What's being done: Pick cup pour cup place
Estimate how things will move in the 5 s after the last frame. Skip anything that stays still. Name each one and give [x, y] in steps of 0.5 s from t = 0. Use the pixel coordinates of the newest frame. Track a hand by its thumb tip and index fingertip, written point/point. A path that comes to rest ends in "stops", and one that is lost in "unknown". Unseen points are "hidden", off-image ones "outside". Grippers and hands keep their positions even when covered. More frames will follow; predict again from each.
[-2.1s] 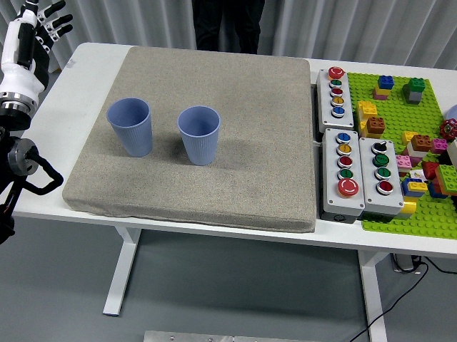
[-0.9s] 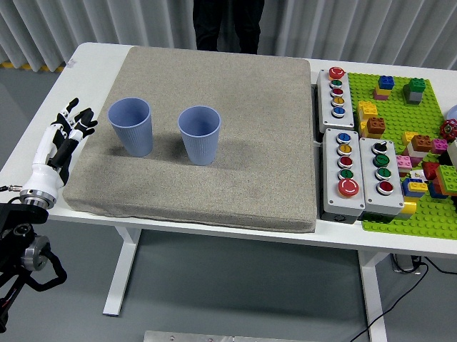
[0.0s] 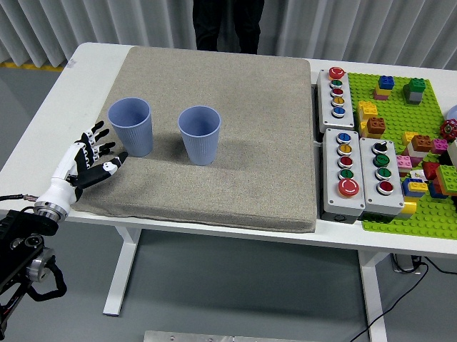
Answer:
white and black robot hand: [126, 153]/[102, 123] [126, 146]/[100, 115] [136, 143]/[109, 114] [142, 136]/[115, 110] [146, 135]/[118, 110] [149, 134]/[122, 112] [150, 132]/[127, 113] [151, 131]/[129, 114] [153, 132]/[132, 114] [157, 133]/[136, 114] [152, 133]/[131, 114]

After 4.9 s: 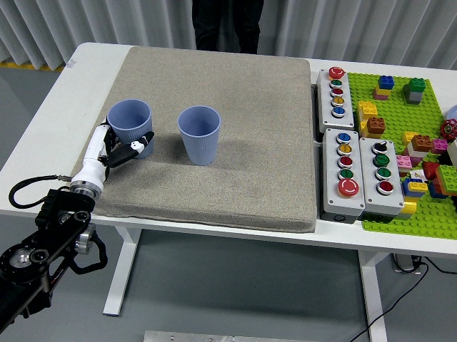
blue plastic cup: [132, 128] [130, 127] [131, 110] [142, 91] [156, 80] [158, 88] [158, 92] [161, 91] [168, 90] stops
white and black robot hand: [153, 133]/[131, 115] [150, 130]/[128, 112] [153, 119]/[129, 92] [163, 108]/[142, 69] [174, 103]/[156, 54] [172, 112]/[165, 63] [170, 115]/[169, 67] [169, 113]/[172, 65] [174, 112]/[180, 63] [175, 112]/[182, 63] [175, 112]/[184, 65]

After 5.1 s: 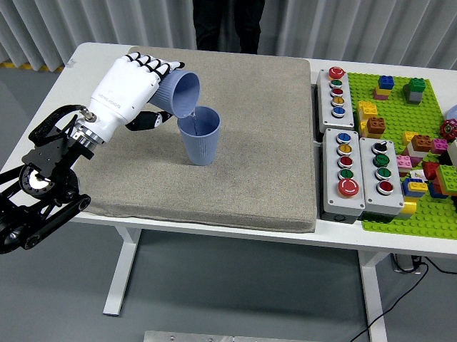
blue plastic cup: [171, 91] [172, 86] [173, 87] [174, 88] [176, 90] [176, 89] [162, 74] [139, 51] [92, 84] [116, 110] [121, 123]
white and black robot hand: [175, 113]/[184, 65] [175, 107]/[185, 59] [176, 107]/[186, 60] [177, 108]/[187, 61] [177, 110]/[189, 63] [177, 110]/[189, 63] [170, 95]/[168, 48] [158, 73]/[134, 24] [114, 83]/[82, 71] [139, 111]/[107, 95] [143, 124]/[113, 109]

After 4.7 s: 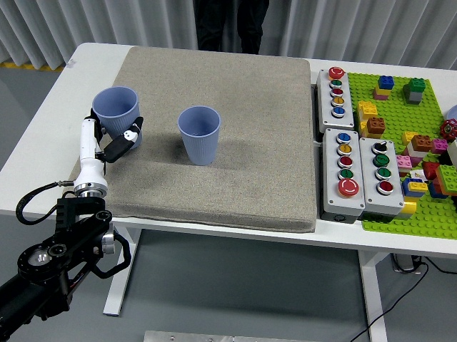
blue plastic cup: [119, 118] [122, 127] [124, 129] [128, 132] stops
white and black robot hand: [141, 118]/[111, 103] [144, 128]/[114, 113] [146, 130]/[116, 115] [149, 134]/[119, 118] [152, 137]/[115, 119] [143, 142]/[101, 117] [111, 120]/[64, 89] [41, 38]/[19, 26] [3, 16]/[2, 3] [0, 31]/[0, 10] [0, 30]/[0, 9]
human hand on the left: outside outside outside outside [196, 23]/[197, 32] [213, 16]/[214, 24] [255, 5]/[257, 11] [265, 0]/[268, 5] [250, 0]/[248, 2] stops

